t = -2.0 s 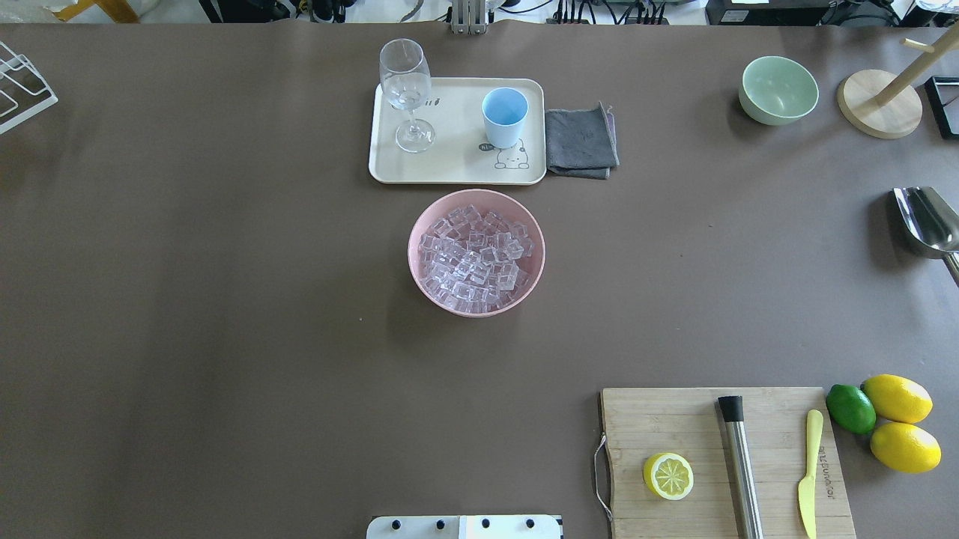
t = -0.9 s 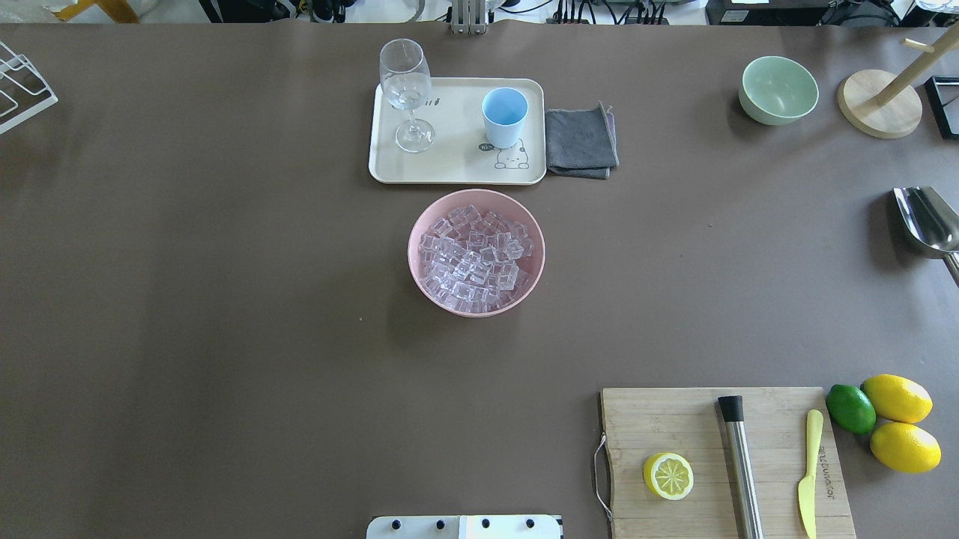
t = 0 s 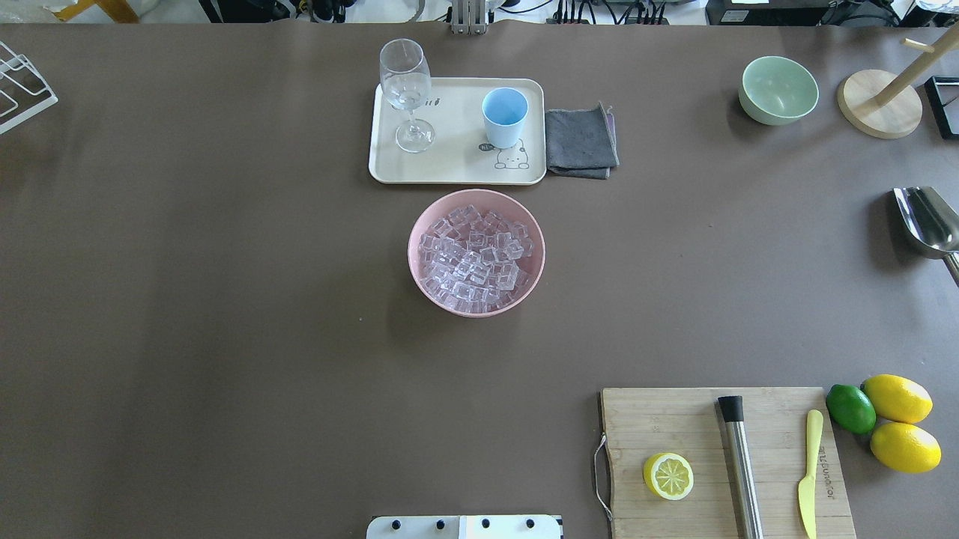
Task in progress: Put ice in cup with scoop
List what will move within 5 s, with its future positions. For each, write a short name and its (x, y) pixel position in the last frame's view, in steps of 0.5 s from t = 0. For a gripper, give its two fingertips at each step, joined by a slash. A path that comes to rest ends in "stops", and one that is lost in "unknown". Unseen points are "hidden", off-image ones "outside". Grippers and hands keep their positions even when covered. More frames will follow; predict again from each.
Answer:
robot's left gripper: outside outside outside outside outside/(2, 243) (99, 236)/(120, 270) (213, 260)/(217, 307) (241, 264)/(243, 314) (269, 249)/(271, 300) (289, 239)/(288, 290) (292, 223)/(296, 276)
robot's right gripper: outside outside outside outside outside (953, 291)/outside (941, 289)/outside (937, 288)/outside (941, 292)/outside (952, 294)/outside outside

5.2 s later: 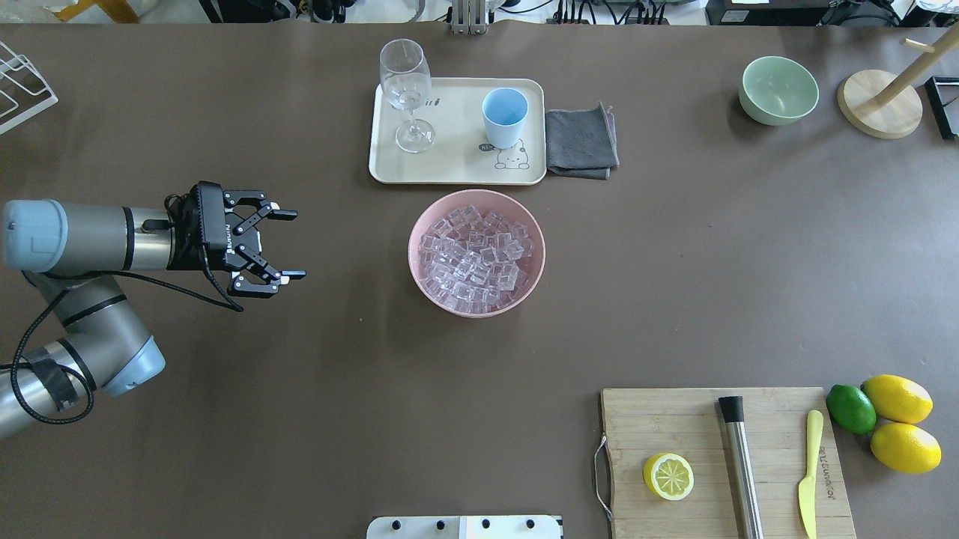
metal ice scoop: hidden hidden (957, 139) (918, 135) (837, 138) (717, 168) (641, 211) (626, 225) (609, 229) (590, 229) (575, 229)
robot's left gripper: (296, 221)/(303, 274) (321, 227)/(330, 280) (347, 231)/(356, 282) (369, 239)/(380, 289) (389, 249)/(399, 299) (403, 254)/(411, 305) (408, 257)/(416, 308) (410, 257)/(417, 308) stops
robot's right gripper: outside outside outside outside (879, 206)/(888, 199) (760, 218)/(766, 207) (707, 244)/(709, 231) (711, 246)/(712, 233) (697, 236)/(697, 222) (665, 235)/(665, 222) (649, 244)/(650, 231)

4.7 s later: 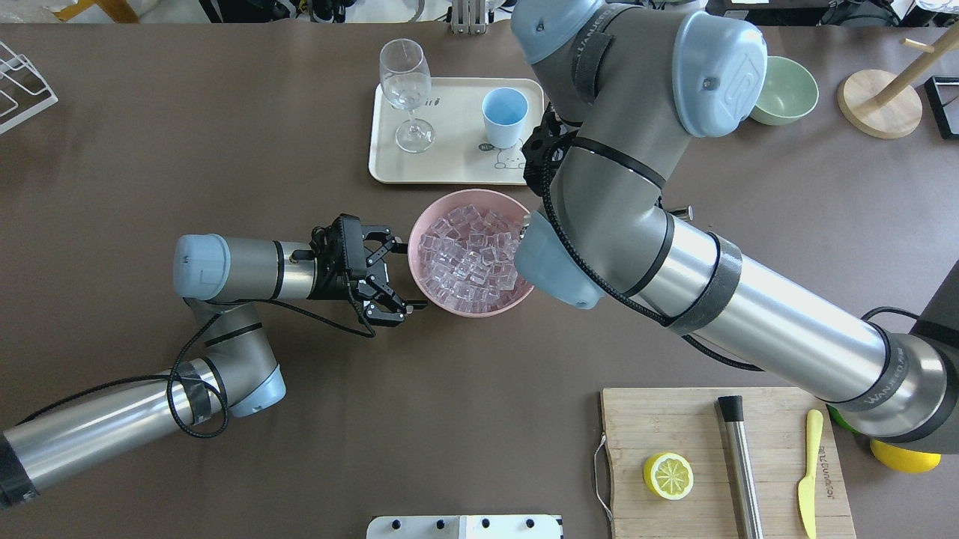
metal ice scoop: (584, 229) (570, 229) (562, 231) (555, 232) (551, 232) (548, 231) (535, 231) (527, 231) (519, 231) (512, 230) (511, 230)
robot's right gripper: (657, 237)/(658, 224) (645, 246)/(646, 233) (635, 251)/(636, 238) (626, 247)/(627, 235) (623, 245)/(624, 232) (623, 242)/(624, 229) (610, 242)/(611, 230) (597, 241)/(599, 229) (587, 239)/(589, 227) (574, 242)/(577, 230) (570, 246)/(573, 234)

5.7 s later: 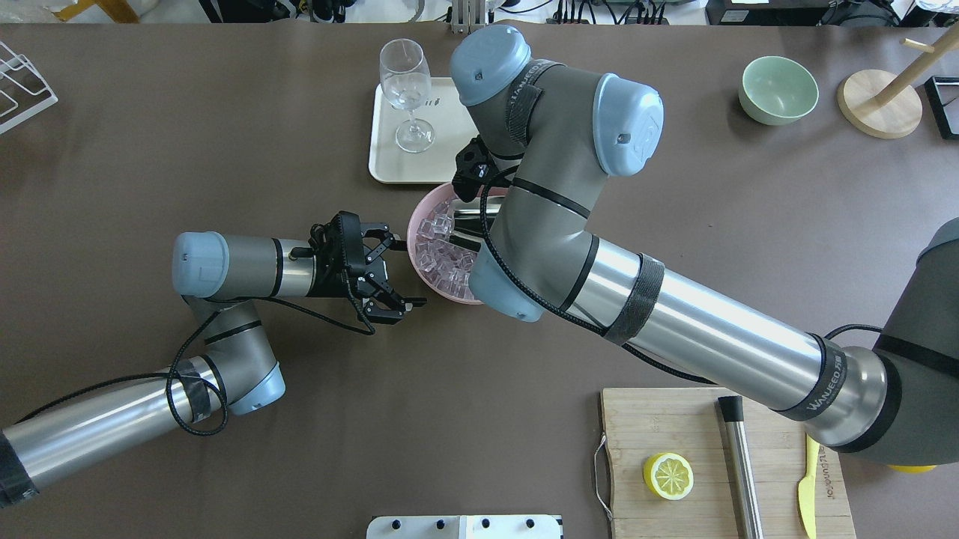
metal ice scoop: (509, 229) (509, 230) (507, 232) (502, 230) (495, 228) (488, 225) (484, 223) (479, 214) (472, 202) (465, 145) (486, 150)
robot's right gripper: (565, 252)/(569, 241) (566, 259)/(570, 248) (567, 264)/(571, 252) (561, 264)/(565, 253) (551, 264)/(556, 253) (545, 265)/(551, 254) (546, 268)/(551, 257) (530, 258)/(537, 247) (517, 224)/(525, 213) (519, 215)/(527, 204) (543, 227)/(551, 217)

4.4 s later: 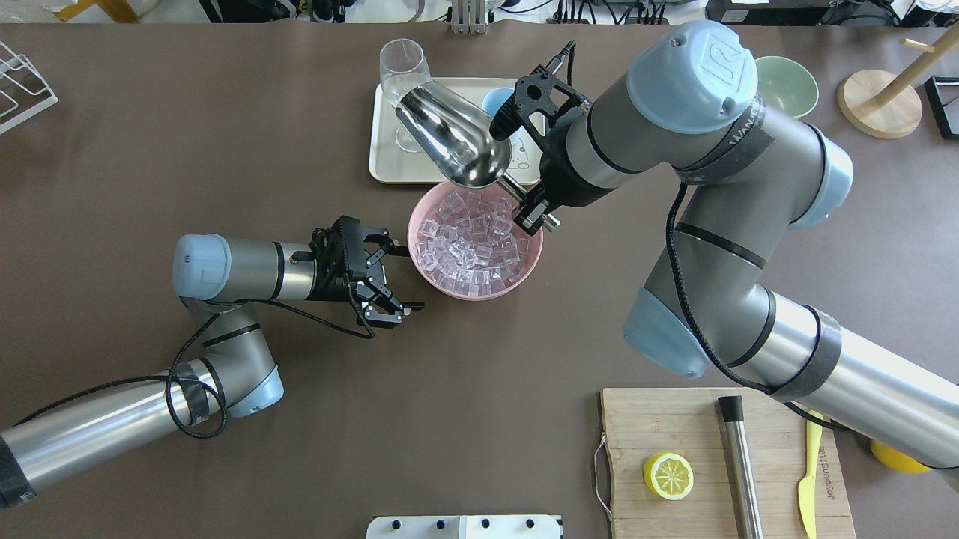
metal ice scoop: (462, 144) (478, 151) (529, 140) (570, 124) (575, 127) (574, 130) (571, 124) (569, 120) (567, 118) (594, 111) (631, 104)
robot's right gripper: (518, 214)/(526, 204) (536, 225)/(545, 215) (584, 212)/(593, 203) (619, 180)/(628, 173) (622, 178)/(631, 171) (627, 172)/(637, 165) (626, 159)/(636, 151) (627, 151)/(637, 143) (622, 146)/(632, 138) (646, 141)/(655, 132) (739, 163)/(750, 155)

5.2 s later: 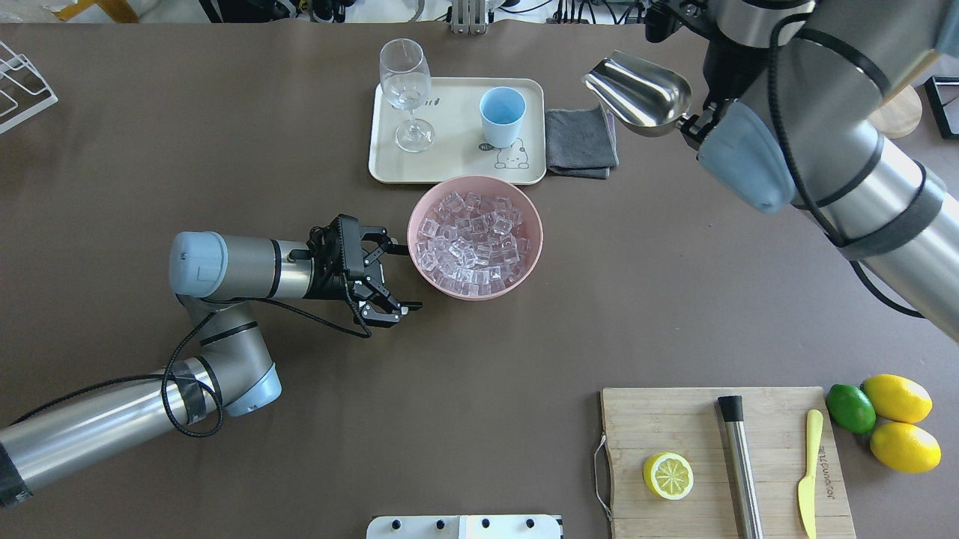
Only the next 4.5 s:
metal ice scoop: (647, 100) (819, 84) (832, 106) (791, 148) (760, 187) (757, 214) (754, 240) (752, 252) stops
robot's left gripper: (407, 256)/(415, 307) (388, 250)/(395, 300) (325, 224)/(334, 270) (235, 218)/(255, 259) (154, 214)/(184, 245) (64, 223)/(96, 243) outside outside outside outside
robot's right gripper: (784, 150)/(797, 143) (836, 167)/(851, 165) (816, 176)/(831, 179) (759, 220)/(771, 224) (737, 269)/(748, 272) (739, 300)/(751, 303) (738, 316)/(751, 319) (721, 306)/(757, 315) (749, 253)/(802, 271) (873, 197)/(930, 200)

